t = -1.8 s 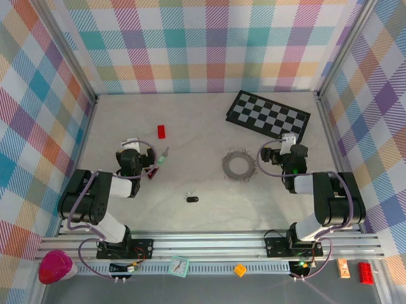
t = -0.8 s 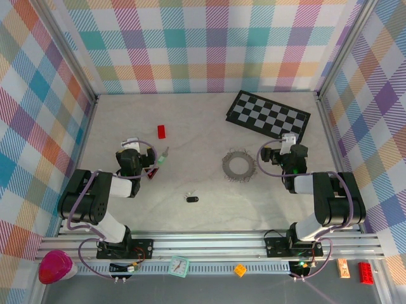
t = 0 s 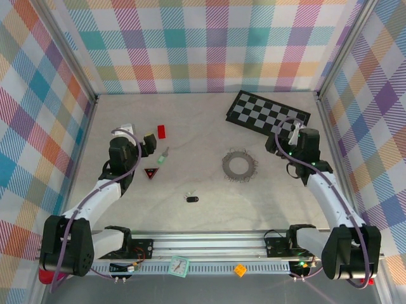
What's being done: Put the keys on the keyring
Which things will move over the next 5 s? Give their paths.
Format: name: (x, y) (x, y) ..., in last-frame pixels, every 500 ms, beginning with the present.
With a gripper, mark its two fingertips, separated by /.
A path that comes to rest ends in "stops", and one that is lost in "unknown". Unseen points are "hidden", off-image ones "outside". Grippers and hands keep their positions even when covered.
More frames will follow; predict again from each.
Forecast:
robot's left gripper: (130, 138)/(150, 135) (164, 160)/(182, 160) (172, 168)/(189, 168) (173, 167)/(191, 167) (173, 165)/(190, 165) (171, 163)/(189, 162) stops
robot's right gripper: (269, 141)/(284, 146) (248, 171)/(255, 173) (241, 184)/(246, 186) (241, 181)/(244, 183) (243, 182)/(243, 182) (246, 190)/(246, 191) (245, 190)/(251, 191) (240, 182)/(246, 182) (236, 184)/(241, 183) (238, 186)/(242, 186) (239, 186)/(243, 185)

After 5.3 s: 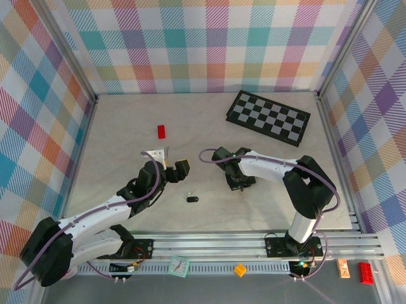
grey metal ring plate with keyrings: hidden hidden (242, 174) (241, 174) (238, 175) (237, 175) (237, 175) (237, 175) (237, 172) (230, 163) (221, 167)
robot's left gripper: (168, 162)/(185, 161) (168, 162)/(185, 161) (167, 163)/(185, 162) (167, 162)/(185, 161) (166, 162)/(184, 161) (166, 162)/(184, 161) (166, 162)/(184, 161) (166, 162)/(184, 161) (163, 162)/(182, 161) (167, 140)/(185, 146) (177, 127)/(187, 133)
robot's right gripper: (241, 185)/(244, 184) (242, 186)/(243, 185) (243, 187)/(245, 187) (246, 187)/(246, 187) (236, 189)/(237, 189) (236, 191)/(236, 191) (237, 191)/(238, 191) (237, 191)/(239, 191) (237, 184)/(237, 184) (234, 157)/(234, 157) (225, 150)/(225, 150)

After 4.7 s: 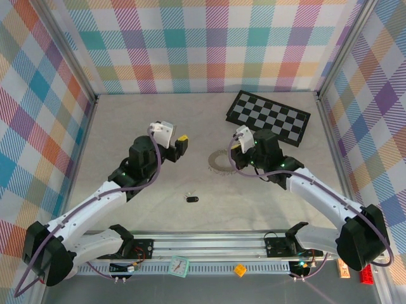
grey metal ring plate with keyrings: (224, 161) (219, 172) (214, 178) (210, 184) (206, 187) (202, 190) (198, 192) (193, 195) (195, 195) stops
robot's left gripper: (170, 130)/(184, 136) (187, 134)/(194, 141) (199, 166)/(202, 171) (204, 170)/(206, 177) (205, 173)/(206, 179) (205, 177)/(205, 177) (199, 178)/(199, 178) (194, 183)/(194, 183) stops
robot's right gripper: (230, 150)/(230, 150) (220, 157)/(220, 157) (215, 167)/(215, 167) (210, 174)/(210, 174) (206, 175)/(206, 175) (207, 178)/(208, 171) (214, 180)/(215, 174) (204, 186)/(204, 179) (198, 185)/(198, 179) stops

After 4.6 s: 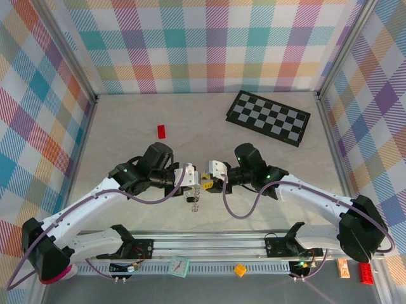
grey metal ring plate with keyrings: (196, 192) (198, 196) (200, 199) (202, 203) (200, 196) (200, 197) (200, 199) stops
robot's left gripper: (194, 184)/(194, 184) (194, 185)/(194, 185) (194, 185)/(194, 185) (194, 180)/(196, 190) (197, 185)/(199, 192) (199, 186)/(200, 190) (201, 187)/(201, 189) (200, 189)/(200, 189) stops
robot's right gripper: (201, 186)/(201, 179) (198, 186)/(198, 181) (197, 185)/(197, 184) (202, 189)/(202, 189) (203, 189)/(203, 189) (203, 189)/(203, 188) (203, 188)/(203, 188) (205, 188)/(206, 184) (204, 191)/(204, 186) (202, 192)/(202, 190) (202, 192)/(202, 192)

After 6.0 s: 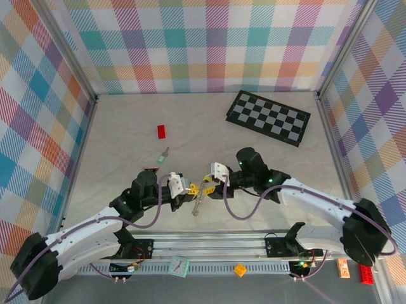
grey metal ring plate with keyrings: (200, 197) (181, 178) (160, 166) (144, 168) (149, 173) (162, 176) (175, 181) (188, 186) (193, 188) stops
key with black tag: (192, 198) (192, 198) (192, 198) hidden hidden hidden hidden (217, 202) stops
robot's left gripper: (198, 190)/(198, 190) (179, 171)/(179, 171) (148, 159)/(148, 159) (139, 159)/(139, 159) (141, 159)/(141, 159) (161, 164)/(161, 164) (183, 173)/(183, 173) (190, 179)/(190, 179) stops
robot's right gripper: (204, 191)/(204, 182) (209, 182)/(214, 175) (193, 211)/(197, 202) (182, 201)/(187, 193) (186, 197)/(188, 195) (207, 198)/(207, 198) (218, 196)/(218, 196) (222, 199)/(223, 198) stops

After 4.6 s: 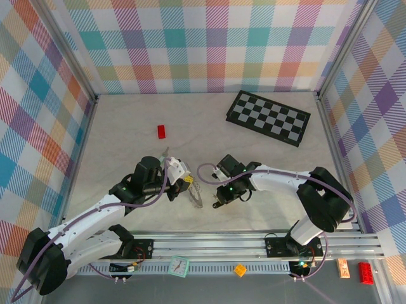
key with black tag: (217, 202) (217, 202) (217, 202) (217, 202) (217, 202) (217, 202) (217, 202) (217, 198) (220, 195) (227, 201) (228, 201)
robot's right gripper: (221, 199)/(223, 198) (221, 200)/(223, 199) (222, 200)/(223, 199) (222, 200)/(223, 199) (222, 200)/(223, 199) (222, 200)/(223, 199) (223, 199)/(223, 199) (222, 196)/(222, 196) (220, 188)/(220, 188) (224, 197)/(224, 197) (224, 195)/(226, 194)

